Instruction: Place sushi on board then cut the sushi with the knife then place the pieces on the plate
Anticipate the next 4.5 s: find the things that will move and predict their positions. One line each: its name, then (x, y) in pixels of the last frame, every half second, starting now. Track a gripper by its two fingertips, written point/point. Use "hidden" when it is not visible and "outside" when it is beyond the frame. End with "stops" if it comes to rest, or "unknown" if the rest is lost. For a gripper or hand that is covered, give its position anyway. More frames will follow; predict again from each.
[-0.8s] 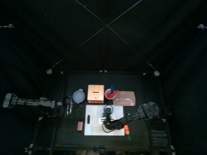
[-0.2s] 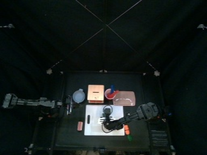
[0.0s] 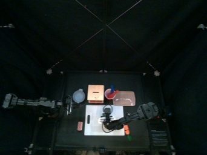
left gripper: (80, 105)/(80, 106) (80, 105)/(80, 106) (82, 104)/(82, 105) (84, 102)/(84, 104) stops
right gripper: (101, 116)/(110, 115) (107, 110)/(118, 109) (113, 100)/(122, 104) (119, 92)/(126, 99) (117, 89)/(123, 95) (114, 87)/(120, 92) (112, 87)/(118, 92) (110, 88)/(116, 92) (110, 89)/(115, 92) (110, 90)/(114, 93)

